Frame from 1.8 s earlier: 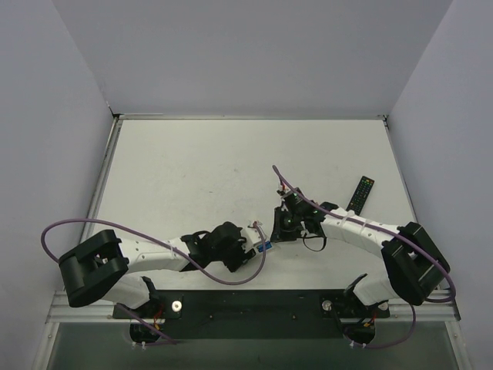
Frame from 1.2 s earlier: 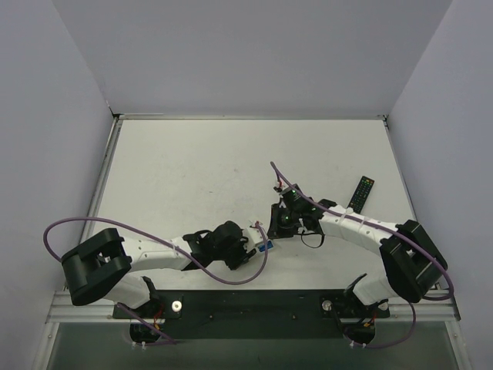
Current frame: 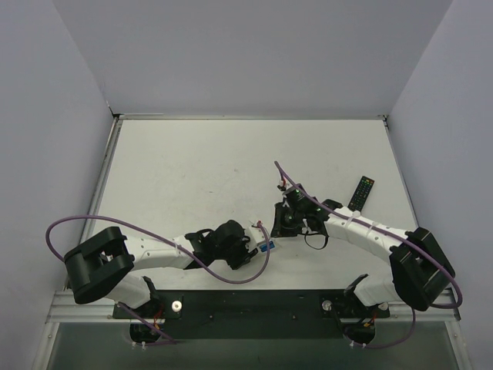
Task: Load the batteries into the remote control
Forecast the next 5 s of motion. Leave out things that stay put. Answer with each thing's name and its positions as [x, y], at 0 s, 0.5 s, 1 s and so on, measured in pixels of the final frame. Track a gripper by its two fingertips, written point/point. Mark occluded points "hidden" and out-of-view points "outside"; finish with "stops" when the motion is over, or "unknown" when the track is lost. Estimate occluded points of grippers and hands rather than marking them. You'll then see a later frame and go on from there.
white remote control: [256, 251] [256, 251] [255, 250] [252, 249] [248, 249] [244, 248] [243, 247] [243, 247] [243, 247] [240, 249] [238, 250]
robot's left gripper: [246, 252]/[250, 261] [246, 252]/[250, 261] [246, 252]/[250, 261] [242, 253]/[248, 261] [237, 253]/[243, 260] [234, 250]/[240, 257] [224, 238]/[241, 251] [216, 250]/[237, 258] [223, 261]/[240, 267] [215, 253]/[232, 255] [206, 232]/[225, 231]
robot's right gripper: [272, 236]/[272, 236] [272, 240]/[272, 240] [270, 241]/[270, 241] [267, 240]/[267, 240] [259, 241]/[259, 241] [264, 234]/[274, 231] [261, 241]/[274, 238] [256, 239]/[269, 235] [253, 237]/[266, 234] [249, 245]/[261, 241] [247, 259]/[259, 254]

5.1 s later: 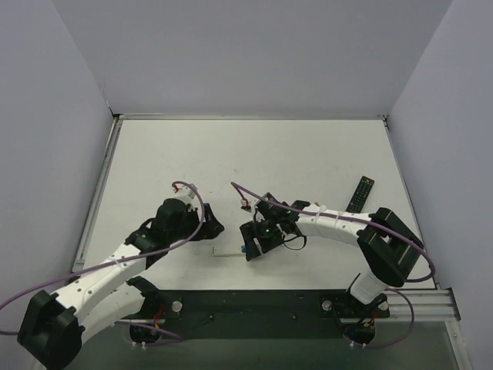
white battery cover: hidden [267, 232] [267, 232] [267, 232] [273, 232] hidden [251, 244] [249, 246] stops
robot's left gripper: [203, 229]/[223, 227] [158, 211]/[182, 208] [132, 212]/[159, 208] [129, 212]/[157, 208] [126, 212]/[154, 207] [124, 213]/[151, 206] stops
robot's right gripper: [249, 259]/[261, 252] [267, 230]/[277, 223] [265, 236]/[273, 228] [267, 234]/[270, 230] [265, 231]/[268, 226] [246, 244]/[246, 239] [242, 250]/[241, 245] [240, 250]/[239, 245] [240, 252]/[240, 247] stops

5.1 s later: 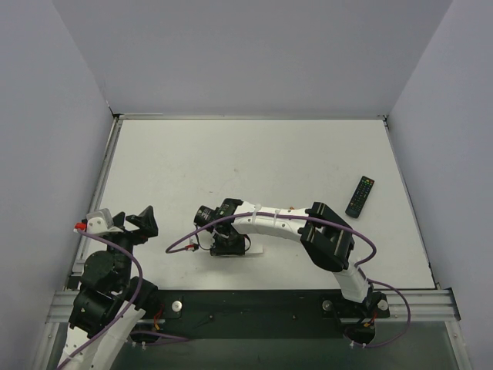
robot's left gripper: [122, 213]/[150, 206] [123, 213]/[150, 206] [122, 213]/[150, 206] [125, 213]/[152, 206] [167, 219]/[189, 214] [197, 247]/[215, 243] [206, 249]/[221, 248] [211, 250]/[223, 248] [213, 250]/[223, 249] stops
robot's right gripper: [240, 254]/[239, 249] [240, 254]/[240, 249] [238, 254]/[238, 246] [235, 255]/[235, 240] [258, 244]/[268, 235] [258, 243]/[266, 242] [259, 244]/[264, 244] [258, 247]/[263, 247] stops

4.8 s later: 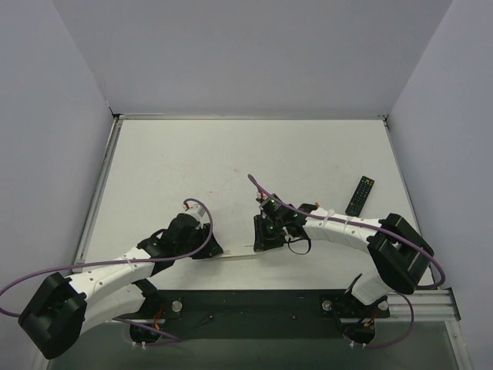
robot's left gripper: [214, 251]/[223, 250] [210, 245]/[224, 244] [177, 214]/[193, 213] [140, 213]/[159, 211] [136, 213]/[155, 210] [135, 213]/[155, 210] [136, 213]/[156, 210] [175, 221]/[193, 219] [210, 249]/[224, 250] [216, 251]/[227, 252] [216, 252]/[226, 253]
robot's right gripper: [255, 250]/[260, 250] [255, 249]/[264, 247] [235, 251]/[242, 234] [235, 257]/[237, 242] [237, 255]/[237, 248] [238, 257]/[238, 250] [238, 259]/[238, 247] [258, 238]/[269, 231] [262, 249]/[271, 247] [261, 251]/[267, 250] [261, 254]/[265, 253]

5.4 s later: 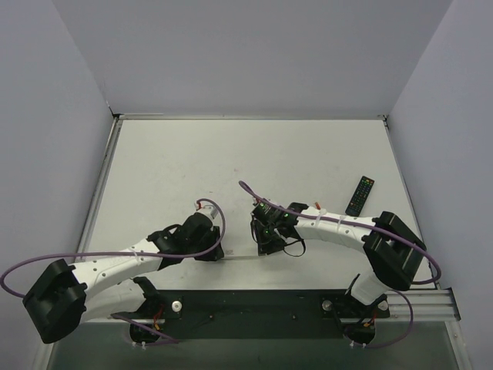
white battery cover: [251, 252] [252, 252] [252, 252] [252, 246] [250, 242] stops
robot's right gripper: [260, 255]/[265, 254] [261, 255]/[266, 254] [263, 258]/[266, 257] [262, 246]/[265, 245] [257, 241]/[261, 240] stops

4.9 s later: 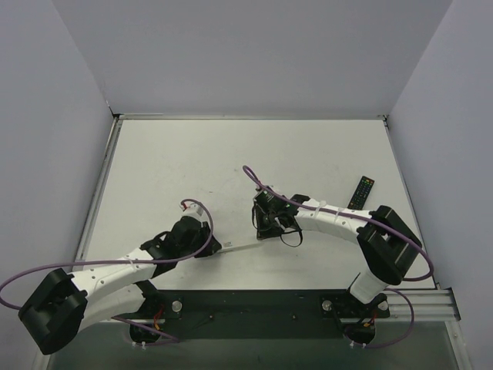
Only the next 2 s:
robot's left gripper: [216, 246]/[221, 245] [207, 238]/[216, 236] [152, 203]/[174, 195] [101, 212]/[127, 199] [104, 211]/[133, 200]
robot's right gripper: [257, 238]/[259, 238] [269, 212]/[286, 211] [350, 191]/[381, 202] [378, 199]/[411, 213] [376, 200]/[409, 213]

